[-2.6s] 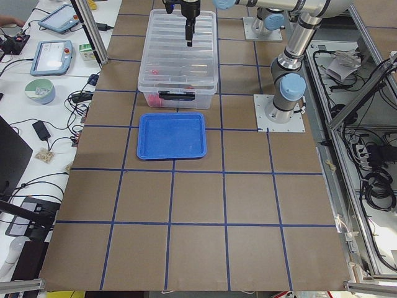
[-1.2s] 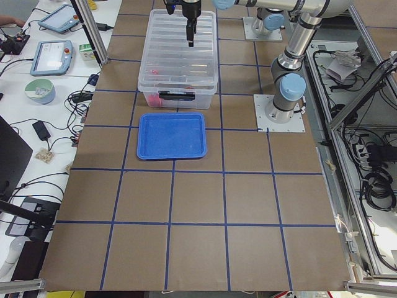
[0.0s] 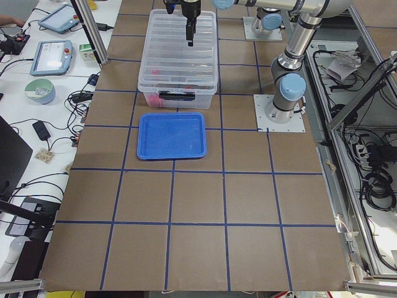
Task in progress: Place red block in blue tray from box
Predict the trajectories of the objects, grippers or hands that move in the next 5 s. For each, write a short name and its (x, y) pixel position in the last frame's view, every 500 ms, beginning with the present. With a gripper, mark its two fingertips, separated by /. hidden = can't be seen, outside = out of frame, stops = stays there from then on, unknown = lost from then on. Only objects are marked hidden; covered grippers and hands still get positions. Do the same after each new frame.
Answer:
red block: (189, 88) (189, 88) (189, 88) (189, 88) (189, 88) (189, 88) (189, 88) (189, 88) (189, 88) (189, 88) (185, 81)
clear ribbed plastic lid: (181, 45) (181, 38) (182, 30) (182, 25) (182, 24) stops
robot's left gripper: (191, 47)/(193, 35) (190, 47)/(192, 35) (190, 47)/(192, 34) (188, 49)/(190, 36) (182, 62)/(184, 49) (179, 78)/(180, 65) (181, 85)/(180, 72) (188, 92)/(184, 81) (193, 96)/(188, 85) (192, 98)/(189, 90) (186, 89)/(184, 84)
robot's right gripper: (183, 15)/(183, 6) (183, 13)/(183, 4) (183, 7)/outside (183, 1)/outside outside outside outside outside outside stops

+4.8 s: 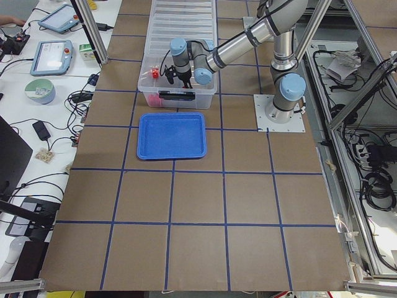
red block: (189, 88) (180, 70) (172, 82) (169, 112) (170, 130) (170, 132) stops
clear ribbed plastic lid: (182, 21) (182, 21) (182, 21) (182, 21) (182, 23) (182, 28) (181, 33) (181, 41) (180, 46) stops
robot's left gripper: (190, 94)/(188, 90) (180, 75)/(179, 70) (175, 79)/(175, 74) (169, 123)/(170, 118) (171, 138)/(172, 132) (167, 135)/(169, 121) (162, 92)/(165, 77) (175, 51)/(177, 38) (184, 45)/(187, 32) stops
robot's right gripper: outside outside outside outside outside outside (186, 4)/outside (186, 11)/(185, 3) (185, 13)/(184, 5) outside outside

